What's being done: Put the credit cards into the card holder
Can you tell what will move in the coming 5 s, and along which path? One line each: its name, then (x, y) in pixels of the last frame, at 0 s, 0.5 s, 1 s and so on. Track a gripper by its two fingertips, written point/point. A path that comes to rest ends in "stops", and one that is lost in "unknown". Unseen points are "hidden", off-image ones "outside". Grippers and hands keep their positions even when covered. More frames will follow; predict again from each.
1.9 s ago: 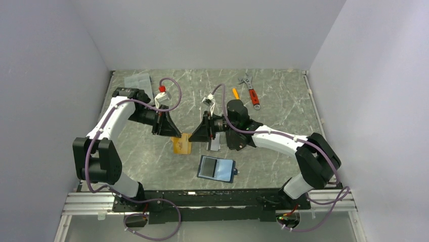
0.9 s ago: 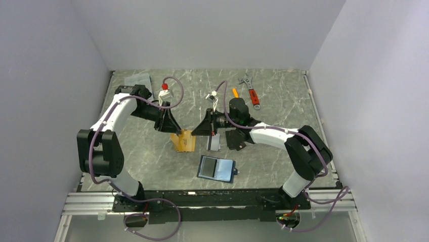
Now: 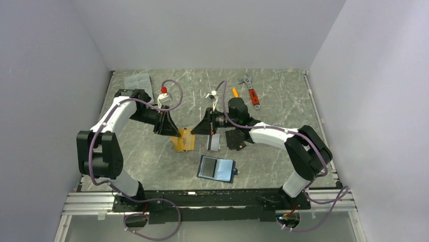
gold card with black stripe: (186, 140) (186, 139) (185, 140) (192, 143) (200, 146) (205, 148) (205, 148) (206, 146) (206, 150) (203, 150) (203, 148)
robot's left gripper: (181, 134)/(181, 134) (181, 133)/(181, 133) (181, 134)/(181, 134) (177, 132)/(177, 132) (179, 131)/(179, 131) (179, 135)/(180, 136) (173, 125)/(180, 132) (171, 120)/(179, 139) (190, 136)/(193, 150) (197, 142)/(197, 150) (199, 149)/(199, 149)
robot's right gripper: (191, 132)/(191, 132) (190, 131)/(191, 131) (188, 132)/(188, 132) (196, 130)/(196, 130) (205, 137)/(205, 137) (209, 141)/(209, 141) (209, 141)/(209, 141) (211, 139)/(211, 139) (210, 144)/(210, 143) (208, 142)/(208, 142) (204, 141)/(204, 141)

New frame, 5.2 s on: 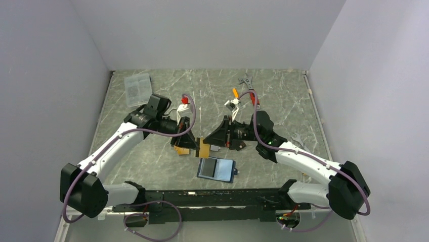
gold card with black stripe: (203, 148) (203, 143) (204, 141) (213, 153) (228, 174) (234, 179) (237, 181) (236, 181) (237, 178) stops
robot's left gripper: (199, 148)/(199, 148) (200, 143)/(200, 143) (201, 140)/(201, 140) (201, 136)/(200, 142) (200, 152)/(201, 161) (200, 161)/(200, 170) (201, 162)/(201, 171) (202, 162)/(202, 169) stops
robot's right gripper: (203, 141)/(203, 140) (201, 138)/(201, 138) (201, 139)/(202, 138) (205, 143)/(205, 143) (226, 172)/(226, 172) (233, 176)/(233, 176) (235, 178)/(235, 178) (235, 179)/(235, 179) (233, 177)/(233, 177) (237, 175)/(237, 175) (237, 174)/(237, 174)

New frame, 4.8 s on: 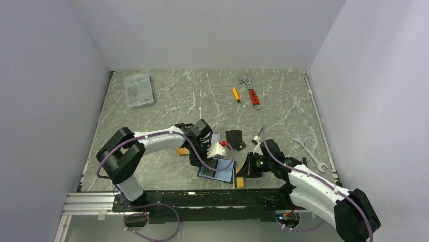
gold card with black stripe: (239, 177) (239, 177) (238, 177) (236, 176) (229, 172) (227, 171) (226, 172) stops
robot's right gripper: (237, 175)/(237, 175) (237, 175)/(237, 175) (236, 175)/(236, 175) (235, 173)/(235, 173) (226, 169)/(226, 169) (224, 168)/(224, 168) (222, 169)/(222, 169) stops

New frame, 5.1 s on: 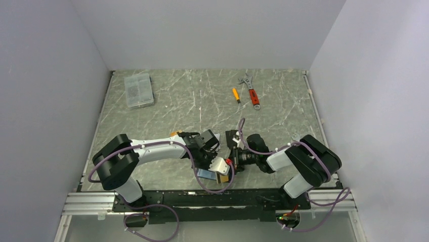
gold card with black stripe: (223, 174) (222, 173) (222, 173) (221, 172) (220, 169) (219, 167) (219, 165) (219, 166) (219, 167) (220, 168) (221, 170)
robot's left gripper: (205, 166)/(205, 169) (200, 164)/(198, 170) (196, 163)/(194, 168) (195, 165)/(194, 167) (195, 166)/(195, 167) (195, 167)/(195, 168) (196, 173)/(196, 173) (196, 174)/(196, 174) (196, 170)/(196, 170) (194, 158)/(194, 158) (183, 151)/(183, 151)
robot's right gripper: (219, 170)/(219, 170) (218, 170)/(219, 170) (218, 170)/(218, 170) (216, 169)/(216, 169) (215, 168)/(215, 168) (214, 165)/(214, 165) (214, 164)/(214, 164) (212, 165)/(212, 165) (208, 163)/(217, 165) (204, 166)/(219, 166) (201, 169)/(219, 166)

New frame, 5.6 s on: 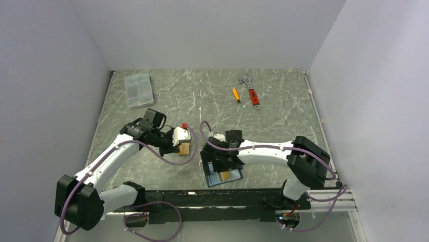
gold card with black stripe: (223, 172) (221, 172) (219, 173) (217, 173) (215, 171) (214, 171) (214, 171) (214, 171) (214, 171) (213, 171) hidden
robot's left gripper: (180, 151)/(180, 151) (178, 153)/(178, 153) (178, 153)/(178, 153) (177, 152)/(177, 152) (176, 152)/(176, 152) (183, 154)/(183, 154) (204, 163)/(204, 163) (202, 168)/(202, 168) (200, 168)/(200, 168) (199, 170)/(199, 170) (196, 164)/(196, 164)
robot's right gripper: (207, 174)/(225, 170) (209, 175)/(228, 170) (209, 178)/(227, 172) (207, 176)/(218, 172) (204, 175)/(222, 169) (230, 159)/(248, 160) (232, 172)/(249, 170) (233, 162)/(245, 161) (231, 160)/(239, 159) (236, 158)/(237, 158) (233, 155)/(233, 155)

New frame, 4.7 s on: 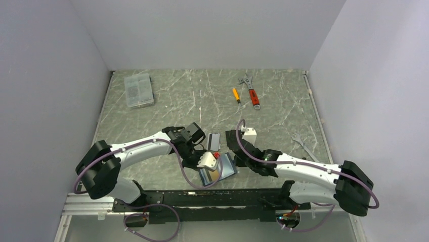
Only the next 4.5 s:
blue card holder: (217, 170) (217, 169) (217, 169) (216, 170) (215, 171) (215, 169) (213, 169) (211, 169) stops
robot's left gripper: (198, 170)/(198, 170) (191, 155)/(191, 155) (183, 156)/(183, 156) (175, 155)/(175, 155) (174, 156)/(174, 156) (180, 155)/(180, 155) (197, 161)/(197, 161) (206, 172)/(206, 172) (204, 174)/(204, 174) (201, 176)/(201, 176)
robot's right gripper: (236, 157)/(236, 157) (231, 151)/(231, 151) (218, 160)/(219, 159) (205, 174)/(205, 174) (194, 175)/(204, 170) (216, 160)/(222, 159) (216, 171)/(220, 170) (215, 170)/(219, 169) (222, 165)/(231, 167) (215, 169)/(217, 170)

